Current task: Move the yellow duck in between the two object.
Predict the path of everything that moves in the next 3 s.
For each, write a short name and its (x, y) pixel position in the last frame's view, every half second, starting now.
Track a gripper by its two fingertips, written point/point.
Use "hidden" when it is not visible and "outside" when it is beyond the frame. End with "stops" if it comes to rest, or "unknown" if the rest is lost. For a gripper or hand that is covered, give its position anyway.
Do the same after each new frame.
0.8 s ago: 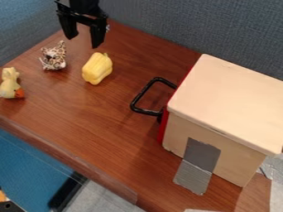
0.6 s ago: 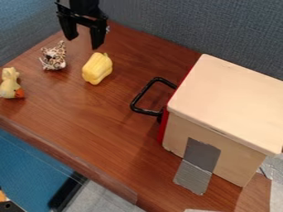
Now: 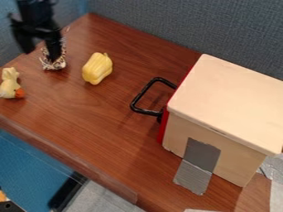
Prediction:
yellow plush duck: (11, 85) (7, 85) (7, 72) (34, 41) (69, 37) (95, 41) (99, 43)
black robot gripper: (29, 51)/(55, 59) (5, 77)/(29, 85) (7, 69)/(23, 75) (38, 39)/(48, 43) (71, 35)/(80, 38) (95, 38)/(104, 41) (96, 39)/(108, 43)

